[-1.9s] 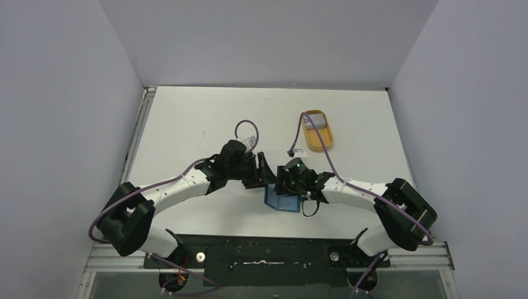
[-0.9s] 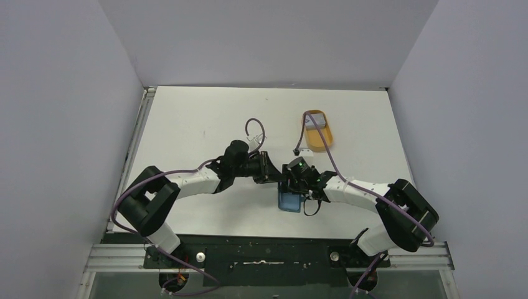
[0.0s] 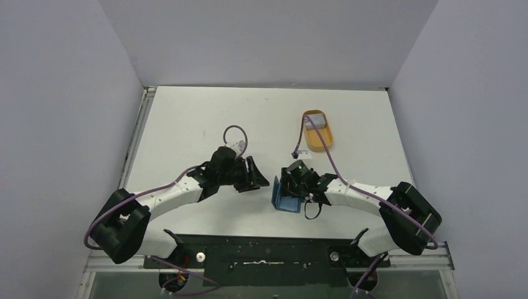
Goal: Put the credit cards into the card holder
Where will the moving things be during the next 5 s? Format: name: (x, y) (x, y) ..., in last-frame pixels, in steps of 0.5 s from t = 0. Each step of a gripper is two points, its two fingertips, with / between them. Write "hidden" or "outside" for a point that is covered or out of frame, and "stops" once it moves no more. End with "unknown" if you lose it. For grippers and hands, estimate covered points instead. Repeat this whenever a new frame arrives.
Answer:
blue card holder: (286, 197) (286, 197) (283, 198) (281, 198) (280, 200) (278, 201) stops
robot's left gripper: (260, 186)/(268, 183) (264, 193)/(275, 190) (268, 192)/(269, 192) (265, 194)/(267, 194) (263, 196)/(264, 196) (261, 198)/(262, 198) (260, 199)/(261, 198) (258, 198)/(261, 198) (257, 195)/(258, 195) stops
robot's right gripper: (281, 190)/(297, 190) (281, 191)/(296, 191) (283, 193)/(299, 193) (284, 189)/(299, 190) (280, 191)/(292, 193) (294, 201)/(303, 203) (293, 200)/(297, 201) (291, 199)/(293, 199) (294, 198)/(298, 199) (283, 181)/(297, 182) (267, 190)/(280, 192)

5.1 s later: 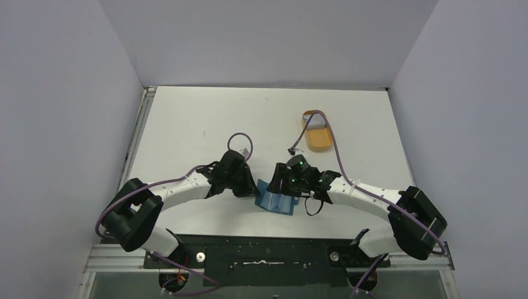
blue card holder: (276, 198) (276, 198) (278, 198) (277, 199) (276, 199) (274, 198) (272, 197) (270, 196) (267, 195) stops
robot's left gripper: (259, 194)/(260, 193) (258, 195)/(261, 194) (251, 187)/(262, 183) (275, 187)/(276, 187) (272, 196)/(273, 195) (267, 197)/(268, 197) (265, 195)/(271, 192) (262, 194)/(271, 189) (257, 193)/(270, 183) (256, 192)/(269, 184) (257, 192)/(262, 189)
robot's right gripper: (268, 189)/(281, 191) (277, 192)/(281, 193) (280, 194)/(282, 194) (279, 193)/(280, 193) (278, 192)/(280, 192) (271, 192)/(281, 194) (263, 188)/(272, 190) (264, 186)/(272, 188) (263, 181)/(271, 183) (262, 181)/(271, 183) (269, 193)/(279, 196)

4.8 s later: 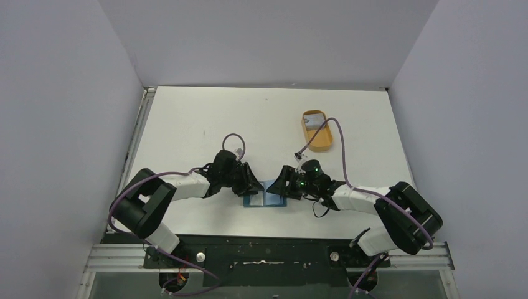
robot's left gripper: (258, 191)/(263, 188) (256, 192)/(266, 186) (256, 191)/(271, 182) (257, 187)/(272, 178) (258, 188)/(273, 179) (255, 183)/(271, 172) (254, 181)/(271, 172) (255, 186)/(272, 177) (258, 186)/(270, 180) (261, 185)/(265, 183) (261, 185)/(264, 184)
robot's right gripper: (268, 190)/(278, 193) (266, 197)/(276, 199) (262, 199)/(271, 199) (259, 197)/(269, 196) (258, 195)/(269, 195) (258, 193)/(269, 192) (258, 191)/(269, 191) (255, 191)/(266, 191) (255, 191)/(266, 190) (255, 191)/(266, 190) (264, 193)/(276, 193)

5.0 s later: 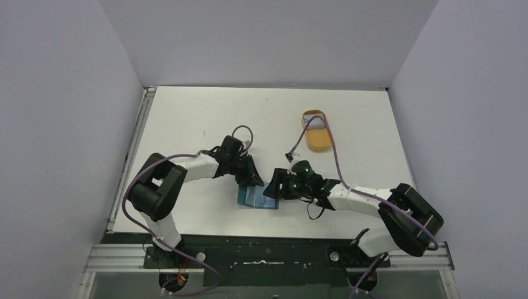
blue card holder: (258, 195) (258, 195) (258, 195) (258, 195) (262, 195) (272, 196) (277, 195) stops
robot's left gripper: (261, 185)/(264, 184) (261, 185)/(263, 184) (262, 185)/(263, 184) (260, 186)/(266, 183) (253, 188)/(259, 185) (249, 180)/(255, 178) (269, 178)/(273, 176) (271, 176)/(275, 174) (262, 186)/(275, 182) (252, 183)/(269, 179) (259, 189)/(276, 186)
robot's right gripper: (264, 193)/(276, 193) (257, 191)/(271, 191) (257, 193)/(272, 193) (266, 195)/(269, 195) (273, 196)/(274, 196) (285, 199)/(287, 199) (281, 195)/(283, 195) (278, 187)/(279, 187) stops

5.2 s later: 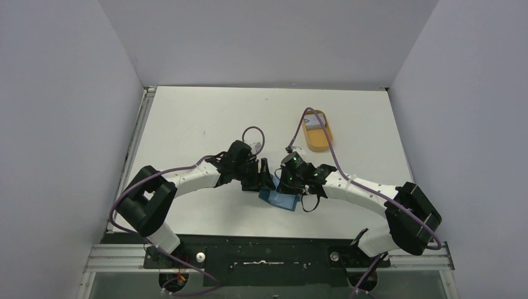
blue card holder: (279, 193) (279, 193) (272, 192) stops
orange oval tray: (317, 131) (317, 131) (317, 131) (317, 131) (317, 132) (320, 142) (324, 154) stops
silver credit card: (314, 121) (314, 121) (314, 121) (314, 121) (315, 123) (318, 132) (321, 144) stops
stack of silver credit cards: (314, 122) (314, 122) (314, 122) (314, 122) (315, 123) (318, 133) (321, 145) stops
robot's left gripper: (262, 190)/(275, 188) (267, 191)/(268, 191) (259, 191)/(260, 191) stops
robot's right gripper: (278, 190)/(280, 190) (278, 191)/(285, 192) (288, 176)/(302, 179) (315, 127)/(325, 137) (312, 122)/(321, 135) (316, 141)/(326, 153) (325, 155)/(336, 168) (317, 143)/(326, 157) (318, 144)/(325, 160) (320, 145)/(324, 157) (322, 149)/(324, 156)

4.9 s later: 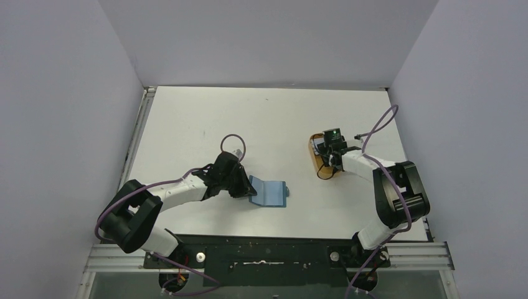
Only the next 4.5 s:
silver credit card: (322, 145) (322, 145) (324, 142) (317, 140) (295, 152) (278, 175) (266, 190) (269, 192) stops
robot's right gripper: (322, 149)/(325, 157) (322, 149)/(323, 152) (328, 150)/(329, 151) (313, 136)/(314, 138) (304, 145)/(304, 147) (273, 175)/(275, 175) (267, 191)/(269, 191) stops

